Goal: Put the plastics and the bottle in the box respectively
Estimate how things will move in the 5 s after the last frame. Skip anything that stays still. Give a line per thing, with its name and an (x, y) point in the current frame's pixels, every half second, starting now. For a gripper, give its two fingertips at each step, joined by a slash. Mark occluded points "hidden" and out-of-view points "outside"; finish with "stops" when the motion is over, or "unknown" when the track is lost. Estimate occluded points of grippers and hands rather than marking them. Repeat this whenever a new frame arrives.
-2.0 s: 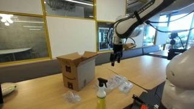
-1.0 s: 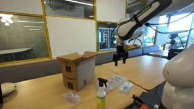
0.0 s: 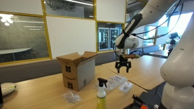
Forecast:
small clear plastic air pillow: (126, 87) (126, 87) (126, 87) (126, 87) (125, 87) (125, 87) (124, 87) (123, 82) (117, 72) (109, 59) (98, 49)
gripper: (127, 72)/(119, 73) (126, 78)/(117, 76) (127, 84)/(118, 80) (129, 86)/(121, 82) (130, 87)/(122, 84) (128, 89)/(122, 86) (126, 87)/(123, 86) (124, 81)/(122, 80) (119, 71)/(118, 70) (111, 58)/(109, 57) (98, 46)/(96, 45)

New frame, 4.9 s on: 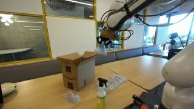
small clear plastic air pillow: (101, 50) (89, 47) (83, 51) (83, 54) hidden hidden hidden hidden hidden hidden hidden
gripper: (102, 48)/(100, 47) (89, 45)/(87, 44) (84, 48)/(82, 48) (83, 53)/(82, 53) (86, 55)/(80, 54) (89, 55)/(82, 54) (95, 52)/(88, 51) (107, 52)/(99, 52) (115, 60)/(108, 60) (118, 66)/(112, 66) (121, 70)/(116, 70)

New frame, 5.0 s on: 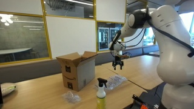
long strip of plastic air pillows: (112, 83) (112, 83) (112, 83) (111, 82) (110, 81) (107, 79) (104, 71) (101, 61) (96, 52) (89, 44) (85, 42)
gripper: (121, 70)/(116, 70) (122, 74)/(117, 74) (120, 76)/(115, 76) (120, 78)/(115, 78) (119, 79)/(116, 79) (115, 76)/(115, 76) (110, 67)/(110, 67) (107, 55)/(107, 55) (103, 42)/(102, 42) (96, 31)/(95, 31) (90, 32)/(89, 32)

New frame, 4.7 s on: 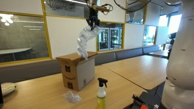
long strip of plastic air pillows: (86, 39) (84, 45) (82, 50) (81, 54) hidden hidden hidden hidden hidden hidden hidden
gripper: (93, 31)/(92, 31) (88, 35)/(87, 35) (85, 43)/(84, 43) (86, 50)/(85, 51) (90, 53)/(85, 54) (92, 51)/(86, 52) (87, 45)/(80, 46) (82, 47)/(73, 47) (78, 58)/(69, 60) (77, 73)/(67, 76) (73, 83)/(63, 87)

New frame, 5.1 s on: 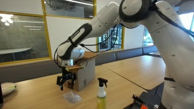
crumpled clear plastic air pillow: (72, 97) (72, 97) (72, 97) (73, 97) (71, 93) (69, 89) (66, 81) (64, 64) (70, 50) (77, 48) (77, 53)
gripper: (72, 86)/(62, 90) (73, 92)/(63, 97) (76, 93)/(66, 98) (78, 94)/(69, 99) (76, 97)/(73, 98) (73, 94)/(72, 94) (67, 82)/(65, 83) (64, 63)/(63, 63) (70, 47)/(69, 48) (80, 45)/(78, 45) (80, 53)/(79, 53)

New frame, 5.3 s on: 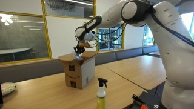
gripper: (78, 56)/(77, 56) (81, 62)/(78, 62) (84, 63)/(77, 63) (85, 57)/(77, 57) (89, 51)/(81, 52) (98, 55)/(89, 57) (105, 65)/(96, 68) (107, 72)/(99, 75) (106, 76)/(99, 80) (104, 79)/(97, 83) (104, 81)/(96, 85)

